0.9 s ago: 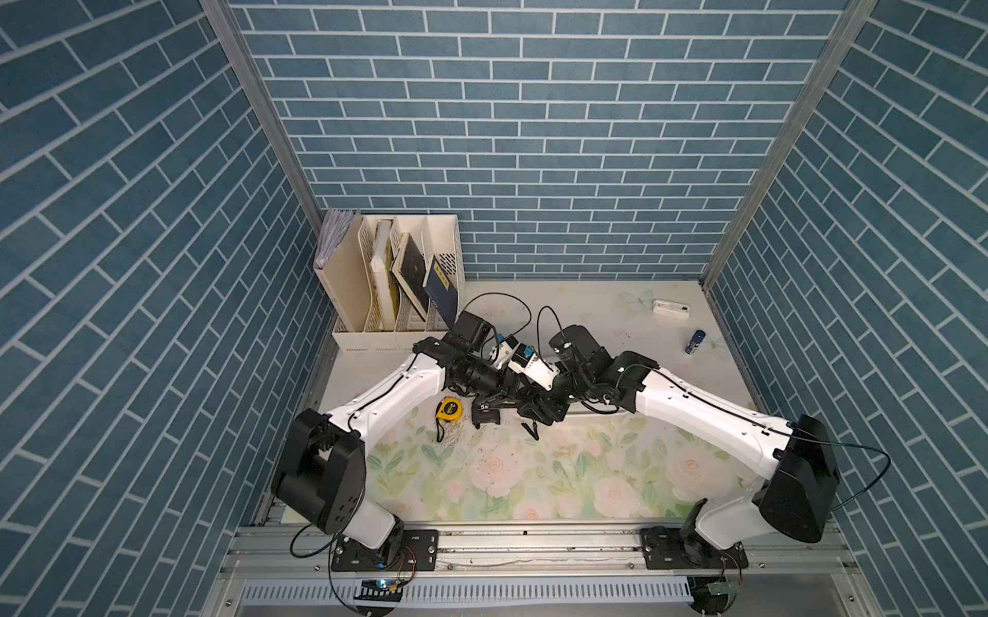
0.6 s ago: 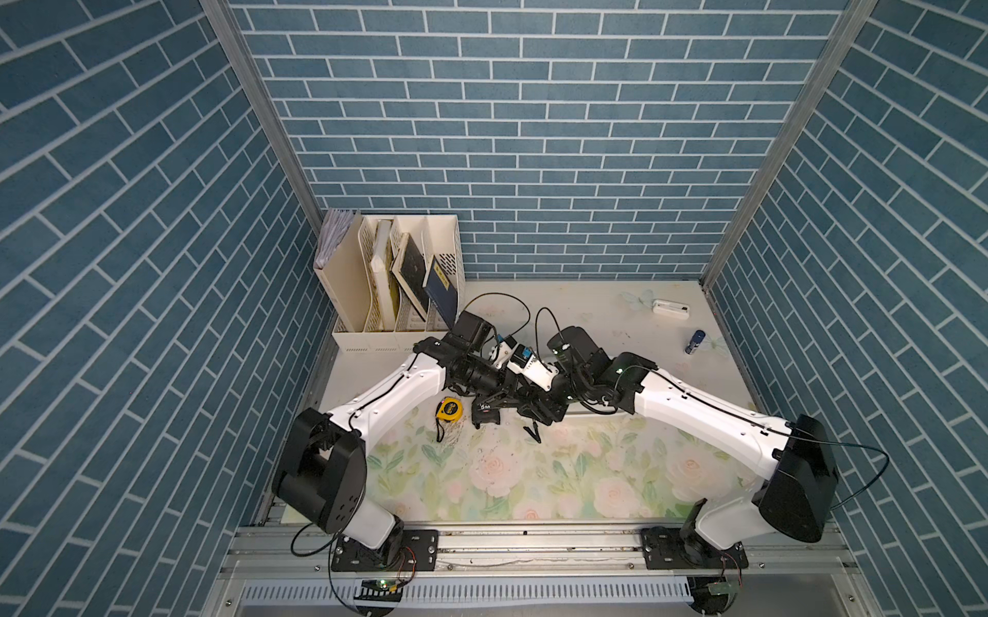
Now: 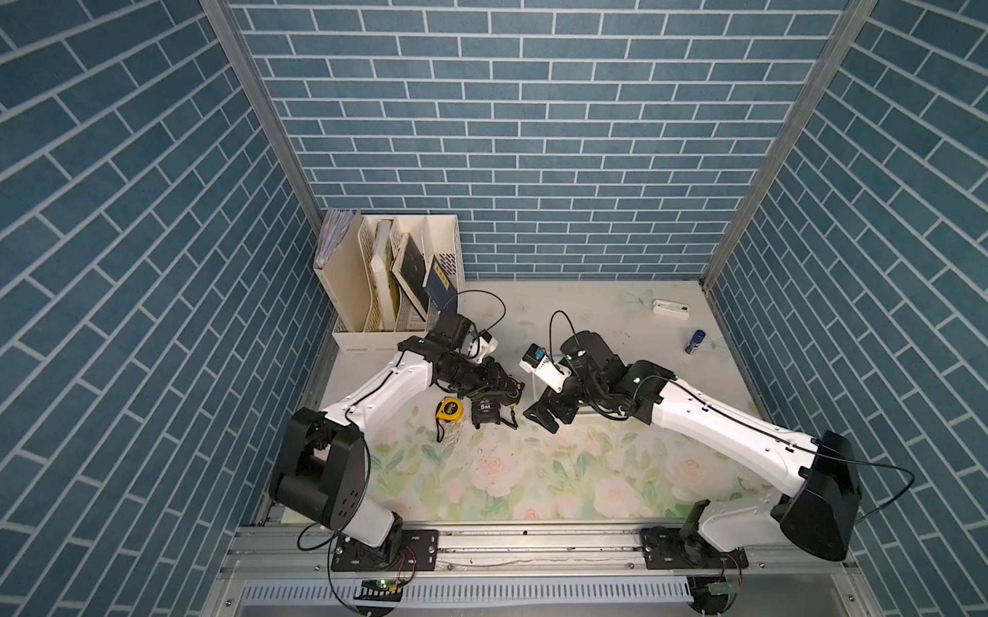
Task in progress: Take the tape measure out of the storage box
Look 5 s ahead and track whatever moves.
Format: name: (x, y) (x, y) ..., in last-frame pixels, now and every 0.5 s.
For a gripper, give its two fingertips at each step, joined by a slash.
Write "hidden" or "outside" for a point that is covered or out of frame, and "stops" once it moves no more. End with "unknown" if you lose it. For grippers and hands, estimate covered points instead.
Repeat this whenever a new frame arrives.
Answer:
round black tape measure: (509, 389) (458, 375) (444, 373) (438, 377) stops
robot's left gripper: (505, 394)/(516, 390) (453, 379)/(465, 373) (442, 376)/(452, 368) (442, 378)/(451, 370) (441, 379)/(451, 371) (428, 388)/(455, 368) (414, 378)/(445, 358) (359, 352)/(399, 335) (357, 379)/(395, 363) (365, 366)/(405, 354) (367, 370)/(407, 359)
robot's right gripper: (525, 415)/(547, 380) (537, 402)/(564, 373) (538, 388)/(568, 364) (536, 385)/(566, 363) (536, 386)/(565, 364) (538, 383)/(568, 362) (571, 352)/(609, 338) (667, 359)/(712, 367) (657, 362)/(696, 366) stops

